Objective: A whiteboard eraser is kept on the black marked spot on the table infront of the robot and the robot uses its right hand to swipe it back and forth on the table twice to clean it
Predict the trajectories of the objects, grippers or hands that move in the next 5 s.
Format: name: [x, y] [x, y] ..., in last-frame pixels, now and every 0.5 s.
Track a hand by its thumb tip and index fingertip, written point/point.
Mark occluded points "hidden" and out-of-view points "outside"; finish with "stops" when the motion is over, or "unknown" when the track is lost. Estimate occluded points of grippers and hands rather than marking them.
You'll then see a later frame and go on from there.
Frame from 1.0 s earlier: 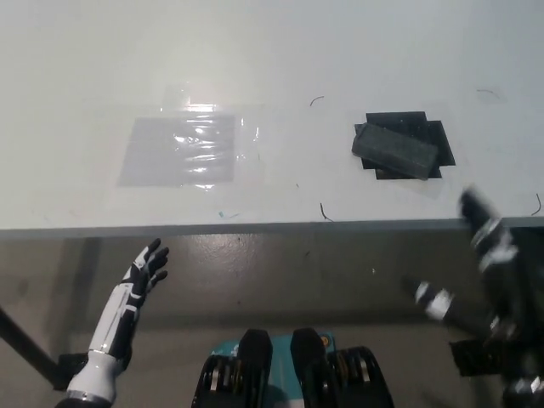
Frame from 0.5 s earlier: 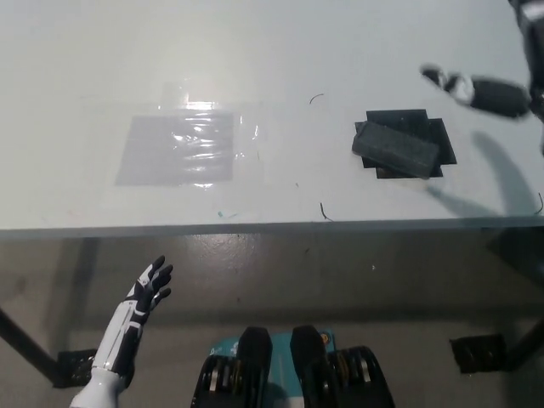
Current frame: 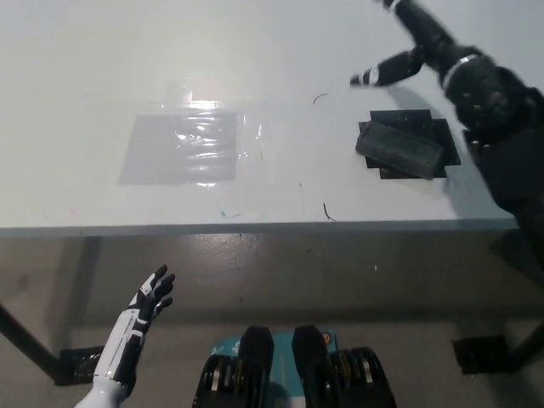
dark whiteboard eraser: [398, 150] [398, 150] [398, 150] [398, 150] [398, 146] [399, 137] [409, 126] [403, 136] [326, 145] [242, 152] [285, 156]
left robot hand: [155, 275]/[166, 265] [165, 285]/[178, 275] [166, 285]/[179, 276] [167, 287]/[179, 277] [168, 288]/[180, 278] [168, 288]/[180, 279] [168, 295]/[181, 286] [171, 303]/[184, 295] [174, 306]/[187, 298] stops
right robot hand: [351, 82]/[372, 0] [383, 140]/[379, 82] [388, 152]/[383, 94] [394, 176]/[388, 114] [393, 177]/[395, 121] [386, 151]/[403, 113] [395, 140]/[415, 104] [389, 151]/[410, 114] [312, 161]/[332, 123] [230, 171]/[248, 132] [271, 175]/[289, 136]

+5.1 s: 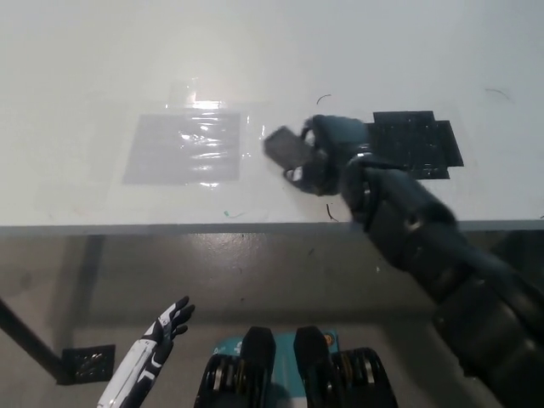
dark whiteboard eraser: [300, 156] [439, 141] [541, 143] [533, 142] [478, 136] [354, 134] [360, 140] [398, 138] stops
left robot hand: [175, 305]/[188, 297] [173, 322]/[186, 314] [170, 328]/[183, 320] [170, 324]/[183, 315] [171, 320]/[184, 312] [170, 320]/[183, 311] [166, 318]/[179, 309] [162, 316]/[176, 308] [162, 320]/[176, 311] [163, 323]/[177, 314] [165, 324]/[179, 316]
right robot hand: [286, 175]/[303, 137] [428, 160]/[447, 123] [536, 165]/[542, 127] [531, 161]/[535, 127] [468, 150]/[493, 124] [356, 152]/[375, 119] [363, 160]/[378, 121] [397, 158]/[407, 109] [357, 108]/[375, 38] [343, 161]/[367, 74] [362, 302]/[384, 196]

